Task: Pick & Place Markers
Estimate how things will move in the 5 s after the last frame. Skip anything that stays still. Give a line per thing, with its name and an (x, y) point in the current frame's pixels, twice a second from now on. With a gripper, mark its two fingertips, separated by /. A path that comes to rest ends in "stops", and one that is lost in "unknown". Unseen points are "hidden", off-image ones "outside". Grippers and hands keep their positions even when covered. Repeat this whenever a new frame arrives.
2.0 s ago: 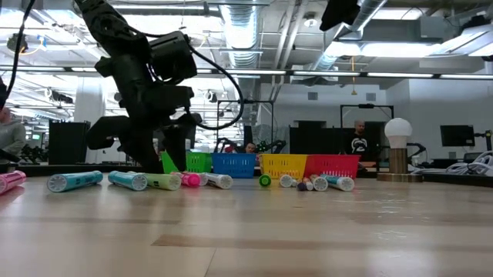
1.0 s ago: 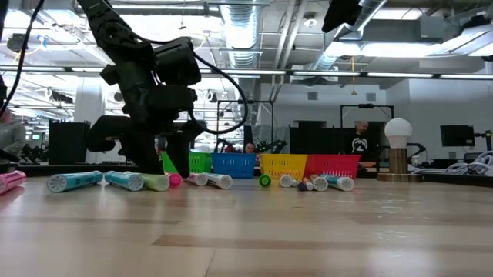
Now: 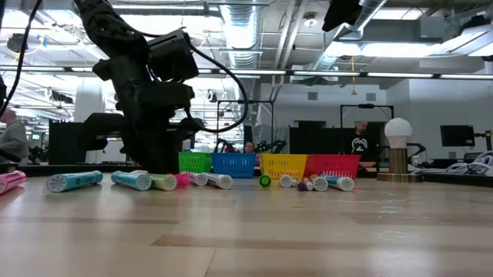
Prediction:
pink marker: (164, 178) (163, 171) (182, 123) (202, 93) (236, 73) (271, 74) (277, 103) (271, 119) (270, 119) (270, 119) (275, 126)
robot's left gripper: (173, 181)/(166, 183) (178, 172)/(171, 174) (196, 120)/(191, 122) (215, 88)/(212, 90) (251, 56)/(253, 54) (282, 55)/(285, 50) (278, 100)/(281, 96) (272, 112)/(276, 108) stops
robot's right gripper: (327, 23)/(325, 31) (328, 23)/(325, 31) (322, 25)/(320, 32) (342, 66)/(341, 72) (355, 85)/(356, 93) (352, 90)/(353, 96) (351, 92)/(352, 97) stops

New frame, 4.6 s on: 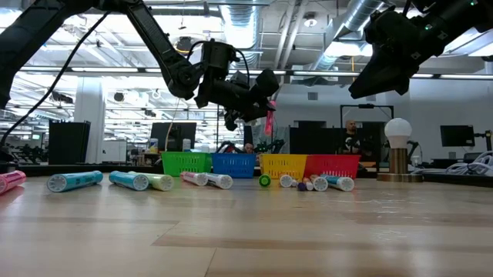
pink marker: (270, 119) (276, 128) (282, 137) (289, 147) (293, 158) stops
robot's left gripper: (271, 111)/(275, 108) (272, 111)/(276, 107) (272, 107)/(276, 103) (272, 109)/(281, 100) (269, 72)/(278, 68) (227, 74)/(232, 70) (182, 101)/(181, 96) (164, 107)/(161, 100) stops
robot's right gripper: (350, 93)/(351, 98) (349, 93)/(351, 98) (350, 92)/(352, 97) (350, 92)/(352, 96) (350, 91)/(351, 96) (338, 106)/(343, 111) (310, 131)/(315, 133) (303, 147)/(306, 147) (304, 137)/(307, 136) (311, 141)/(313, 141) (312, 146)/(313, 146)

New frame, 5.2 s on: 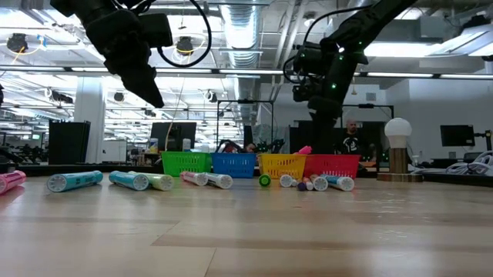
robot's left gripper: (162, 108)/(158, 101) (162, 108)/(159, 102) (163, 109)/(161, 103) (163, 109)/(161, 103) (163, 109)/(161, 104) (163, 110)/(161, 104) (163, 109)/(161, 103) (165, 109)/(163, 103) (123, 107)/(114, 101) (71, 108)/(42, 101) (13, 123)/outside
robot's right gripper: (311, 146)/(312, 146) (305, 141)/(307, 139) (310, 146)/(310, 145) (318, 149)/(318, 148) (316, 157)/(315, 157) (303, 151)/(303, 150) (293, 138)/(294, 137) (291, 81)/(293, 85) (331, 75)/(334, 80) (334, 85)/(335, 91) (334, 87)/(335, 93)

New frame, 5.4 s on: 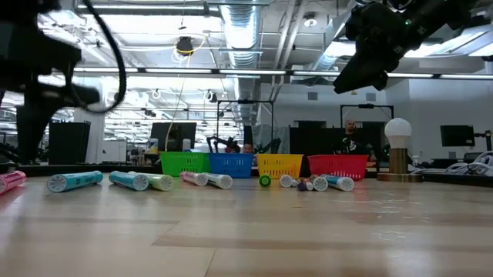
pink marker: (9, 182) hidden (14, 164) (93, 119) (210, 44) (249, 22) (282, 4) hidden hidden hidden (253, 1)
robot's left gripper: (24, 163)/outside outside outside (105, 118)/(98, 117) (220, 40)/(222, 37) outside outside outside outside stops
robot's right gripper: (334, 87)/(335, 92) (335, 88)/(336, 93) (334, 86)/(334, 91) (329, 83)/(329, 87) (316, 67)/(318, 72) (305, 34)/(306, 43) outside/(301, 14) outside/(269, 9) outside/(272, 8) outside outside

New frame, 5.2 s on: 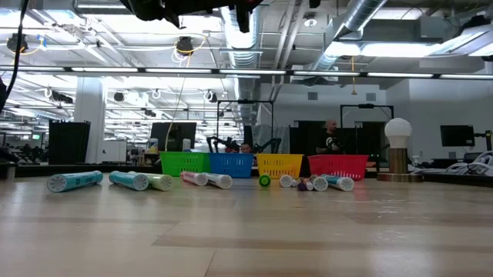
pink marker: (253, 1) hidden (252, 1) (252, 2) (269, 15) (283, 50) (280, 107) (277, 141) hidden hidden hidden
robot's left gripper: outside outside outside outside (265, 18)/(266, 3) (230, 24)/(232, 11) (219, 5)/outside (219, 7)/outside (219, 7)/outside (220, 5)/outside (193, 52)/(199, 41)
robot's right gripper: outside outside outside outside outside (282, 47)/(284, 49) (270, 108)/(272, 108) (268, 130)/(271, 130) (266, 129)/(272, 130) (263, 105)/(271, 107) (275, 44)/(281, 48)

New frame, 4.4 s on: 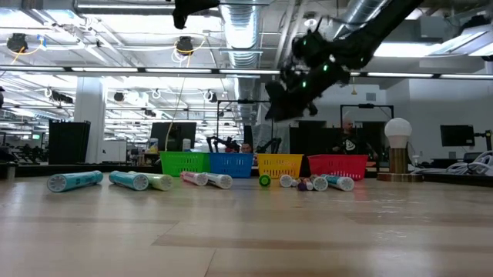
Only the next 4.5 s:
teal marker: (75, 181) (75, 181) (75, 181) (75, 181) (75, 181) (75, 181) (75, 181) (72, 181) (67, 182) (74, 169)
robot's left gripper: (220, 3)/outside (198, 47)/(203, 33) (179, 87)/(184, 79) (159, 139)/(165, 133) (153, 139)/(137, 140) (112, 149)/(78, 154) (96, 151)/(56, 155) (90, 183)/(48, 189) (76, 191)/(51, 194) (80, 182)/(65, 183)
robot's right gripper: (264, 118)/(273, 120) (270, 50)/(276, 54) (291, 39)/(295, 46) (290, 23)/(293, 33) (292, 11)/(293, 22) (295, 7)/(296, 19) (299, 16)/(300, 27) stops

